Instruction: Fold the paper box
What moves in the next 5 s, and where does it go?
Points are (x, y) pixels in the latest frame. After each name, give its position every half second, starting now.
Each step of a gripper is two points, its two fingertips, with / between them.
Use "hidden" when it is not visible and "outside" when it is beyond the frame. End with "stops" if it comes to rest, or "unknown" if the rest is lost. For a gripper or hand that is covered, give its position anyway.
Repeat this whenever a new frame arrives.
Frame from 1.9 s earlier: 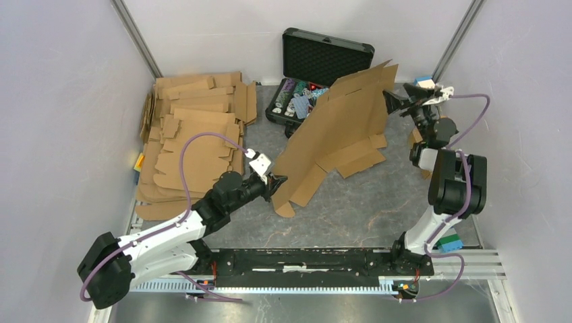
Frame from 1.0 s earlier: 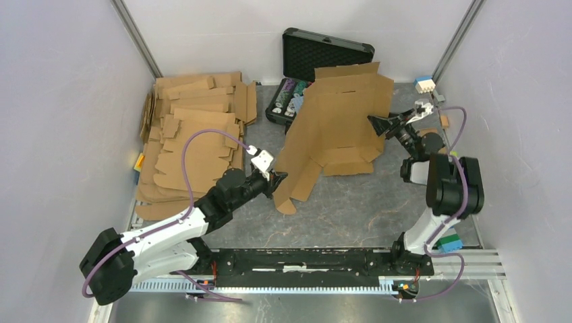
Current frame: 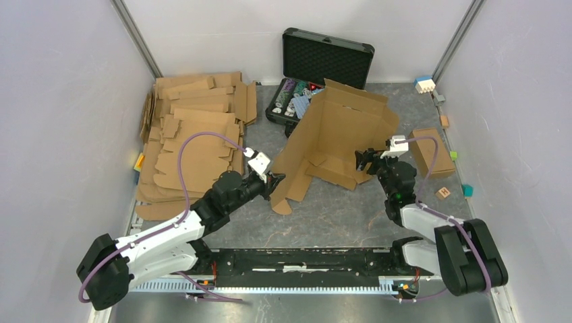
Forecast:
unfolded brown cardboard box: (334, 143) (332, 142) (330, 141) (327, 140) (323, 139) (320, 138) (319, 137) (319, 136) (319, 131) (322, 133) (320, 139)
robot's right gripper: (357, 150)/(376, 149) (364, 147)/(378, 146) (349, 157)/(367, 155) (345, 157)/(364, 153) (343, 160)/(358, 155) (340, 159)/(351, 155) (335, 162)/(348, 156) (329, 161)/(348, 152) (328, 154)/(347, 145) (328, 151)/(348, 143) (323, 157)/(344, 149)

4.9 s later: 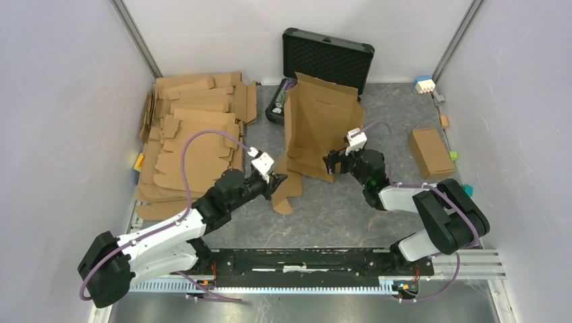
robot's right gripper: (324, 157)/(344, 148) (327, 158)/(346, 153) (331, 163)/(350, 160) (338, 168)/(359, 167) (342, 169)/(363, 168) (332, 175)/(354, 171) (322, 181)/(343, 173) (320, 174)/(341, 166) (326, 169)/(348, 160) (321, 173)/(339, 163) (322, 175)/(339, 162)

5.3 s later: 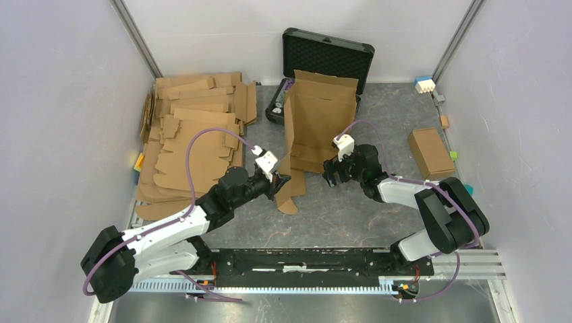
robot's left gripper: (291, 176)/(291, 176) (291, 176)/(291, 176) (291, 176)/(291, 176) (292, 176)/(292, 176) (293, 177)/(293, 177) (292, 179)/(292, 179) (291, 178)/(291, 178) (291, 178)/(291, 178) (296, 182)/(296, 183) (277, 183)/(288, 194) (261, 183)/(273, 193)
robot's right gripper: (323, 174)/(341, 162) (326, 168)/(343, 157) (330, 158)/(343, 153) (332, 156)/(342, 153) (333, 151)/(346, 151) (332, 148)/(349, 149) (326, 148)/(347, 148) (320, 153)/(341, 149) stops

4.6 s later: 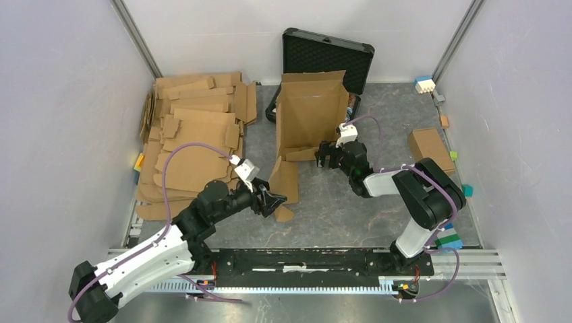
robot's left gripper: (275, 185)/(286, 196) (252, 178)/(263, 186) (255, 164)/(255, 164) (271, 150)/(272, 150) (278, 152)/(279, 152) (283, 153)/(284, 153) (286, 156)/(287, 156) (286, 158)/(288, 158) (286, 160)/(288, 160) (289, 162)/(290, 161) (292, 164)/(293, 164)
robot's right gripper: (317, 152)/(337, 149) (316, 153)/(337, 149) (316, 153)/(337, 149) (315, 153)/(336, 148) (315, 152)/(336, 147) (314, 153)/(334, 147) (315, 151)/(334, 147) (316, 147)/(334, 145) (317, 147)/(336, 146) (328, 156)/(347, 155) (327, 161)/(347, 160)

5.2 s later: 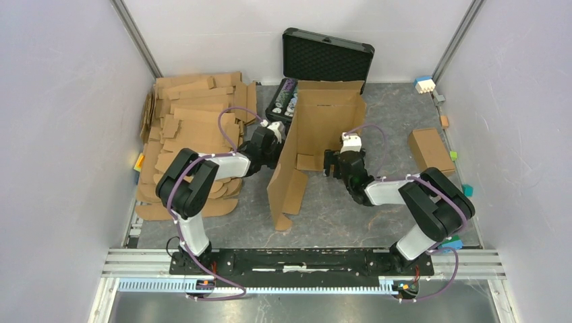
robot's right gripper: (327, 162)/(349, 161) (331, 159)/(354, 159) (338, 161)/(361, 162) (345, 177)/(345, 177) (314, 157)/(314, 157) (313, 156)/(313, 156) (316, 155)/(316, 155) (321, 149)/(321, 149) (321, 151)/(321, 151) (310, 155)/(310, 155) (304, 151)/(304, 151)

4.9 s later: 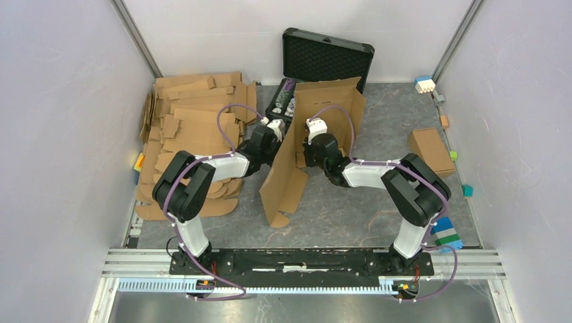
unfolded brown cardboard box: (313, 146) (313, 145) (314, 146) (314, 146) (314, 146) (314, 146) (314, 146) (314, 146) (297, 145) (297, 141) (298, 137)
robot's left gripper: (292, 161)/(293, 161) (292, 161)/(293, 161) (291, 160)/(293, 160) (263, 162)/(271, 162) (234, 177)/(250, 178) (241, 182)/(254, 191) (252, 182)/(263, 194) (263, 188)/(268, 193) (252, 168)/(252, 168) (249, 155)/(249, 155) (243, 153)/(243, 153)
robot's right gripper: (306, 152)/(306, 152) (302, 158)/(302, 158) (312, 146)/(312, 146) (359, 138)/(369, 137) (356, 156)/(381, 154) (358, 154)/(383, 154) (357, 155)/(382, 155) (359, 155)/(383, 156) (358, 157)/(383, 157) (342, 149)/(366, 146) (342, 131)/(359, 130)

